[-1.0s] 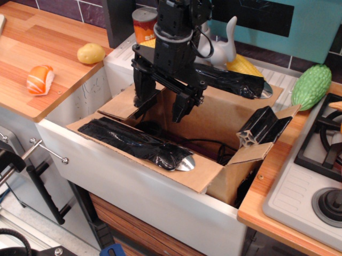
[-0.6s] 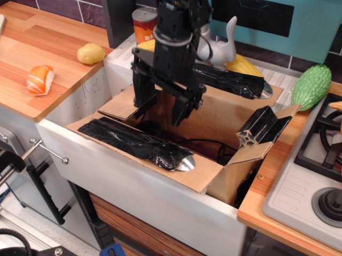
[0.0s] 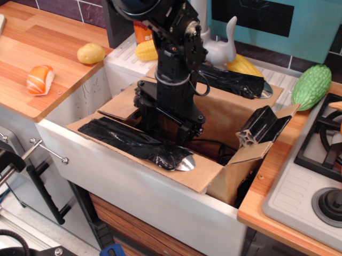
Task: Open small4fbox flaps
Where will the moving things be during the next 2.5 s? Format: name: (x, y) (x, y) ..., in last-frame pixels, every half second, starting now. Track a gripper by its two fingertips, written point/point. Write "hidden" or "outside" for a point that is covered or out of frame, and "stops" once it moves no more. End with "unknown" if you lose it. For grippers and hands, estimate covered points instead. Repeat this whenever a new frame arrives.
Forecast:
cardboard box with taped flaps: (187, 136) (187, 136) (185, 134) (181, 134) (180, 134) (177, 132)
black robot gripper: (147, 134)/(179, 150) (144, 133)/(172, 150) (134, 116)/(160, 139) (115, 105)/(131, 121) (92, 90)/(110, 117) (88, 92)/(105, 115)

